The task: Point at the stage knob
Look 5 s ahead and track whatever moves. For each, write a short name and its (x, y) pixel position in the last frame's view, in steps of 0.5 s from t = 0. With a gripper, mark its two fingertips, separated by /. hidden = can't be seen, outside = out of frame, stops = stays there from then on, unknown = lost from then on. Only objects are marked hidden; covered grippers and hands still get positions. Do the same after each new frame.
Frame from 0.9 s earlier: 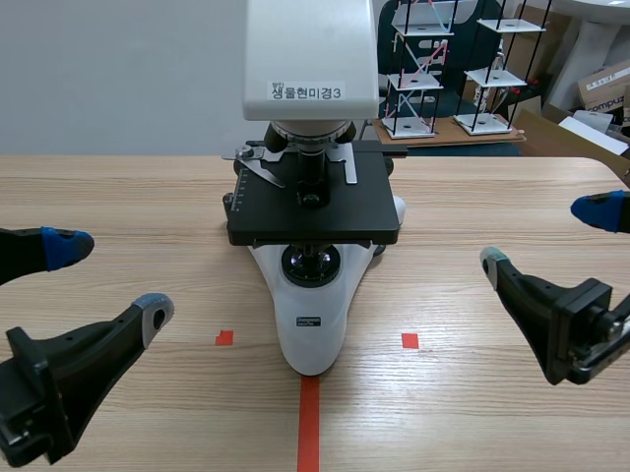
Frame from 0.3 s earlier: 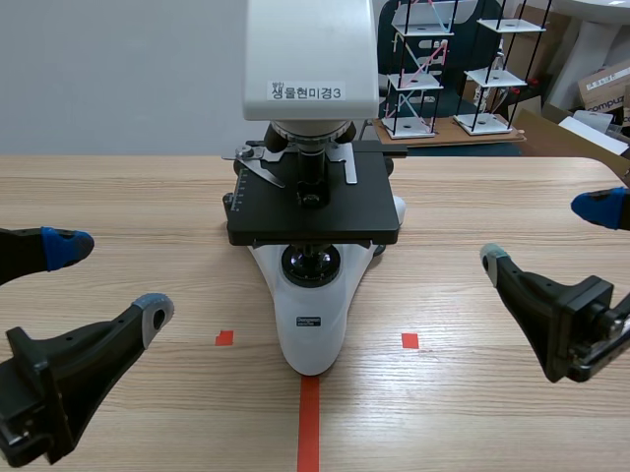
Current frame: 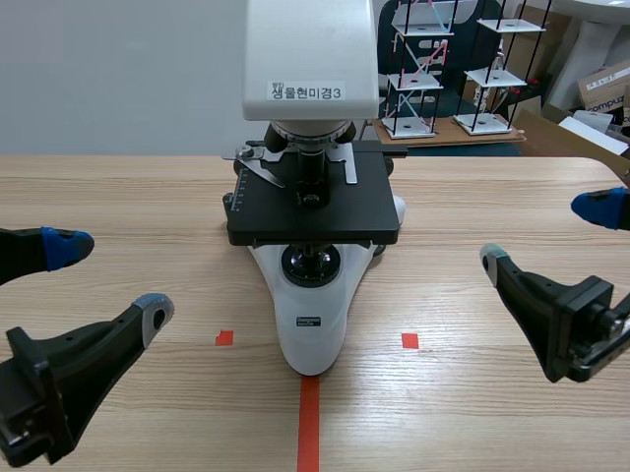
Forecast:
robot's right gripper: (506, 254)/(592, 207) (506, 254)/(592, 207) (552, 216)/(561, 211) (522, 232)/(523, 232) (480, 232)/(480, 232) (432, 224)/(432, 223) stops

